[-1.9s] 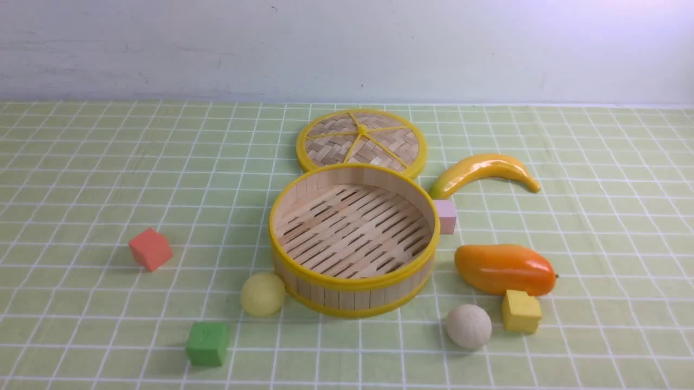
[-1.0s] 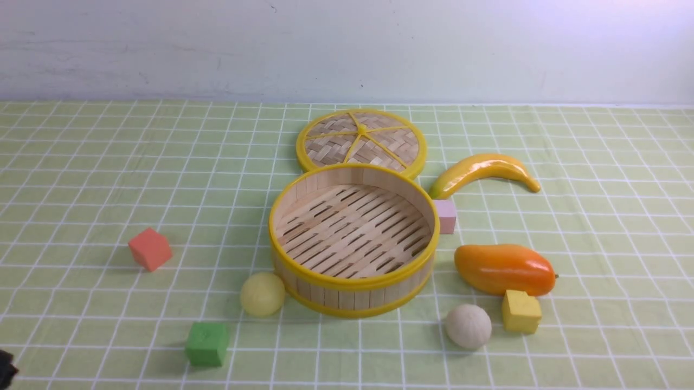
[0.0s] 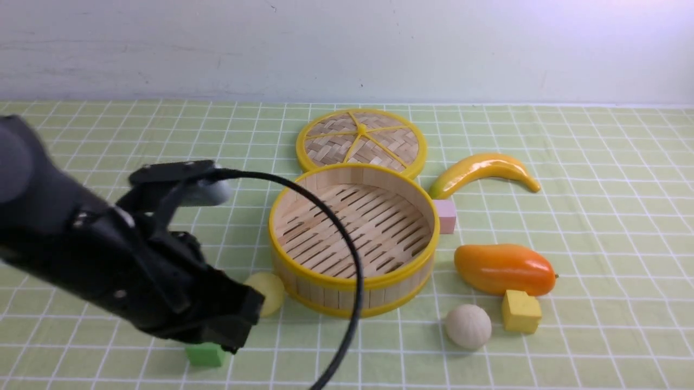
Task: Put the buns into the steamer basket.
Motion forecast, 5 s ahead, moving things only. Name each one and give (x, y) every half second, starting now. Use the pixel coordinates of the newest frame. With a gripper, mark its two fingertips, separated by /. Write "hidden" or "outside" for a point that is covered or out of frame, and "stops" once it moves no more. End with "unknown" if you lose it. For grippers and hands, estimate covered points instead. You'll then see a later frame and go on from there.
yellow bun: (262, 294) (262, 294) (262, 294) (267, 284) (292, 239) (316, 242) (321, 247) stops
robot's left gripper: (232, 333)/(232, 333) (246, 283)/(249, 284) (254, 279)/(273, 286) (259, 284)/(274, 290) (265, 240)/(265, 240) (323, 238)/(325, 239) (292, 166)/(314, 172) (177, 257)/(177, 257) (75, 373)/(75, 373) (102, 371)/(102, 371) (102, 367)/(102, 367)
robot's right gripper: outside outside outside outside outside outside outside outside outside outside (603, 346)/(628, 344)

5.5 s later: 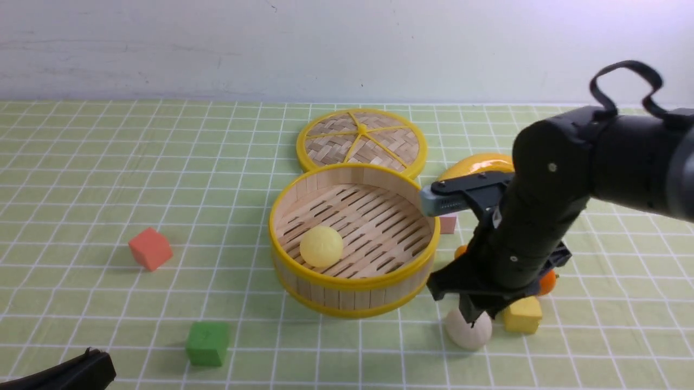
white bun: (468, 326) (455, 289) (442, 252) (378, 230) stops
robot's left gripper: (102, 367)/(102, 367) (101, 367)/(102, 367) (100, 367)/(103, 368) (100, 366)/(104, 368) (99, 366)/(105, 369) (98, 366)/(106, 370) (98, 366)/(106, 370) (97, 366)/(107, 370) (97, 365)/(108, 371) (96, 365)/(109, 371) outside
robot's right gripper: (463, 316)/(484, 309) (452, 313)/(471, 309) (464, 275)/(465, 275) (376, 220)/(381, 219) (383, 181)/(419, 172) (499, 274)/(499, 274) (566, 312)/(566, 312) outside outside stops

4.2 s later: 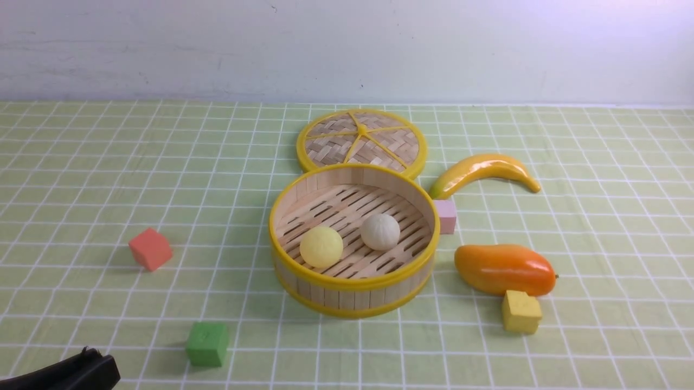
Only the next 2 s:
robot's left gripper: (97, 366)/(109, 371) (87, 349)/(100, 356) outside outside outside

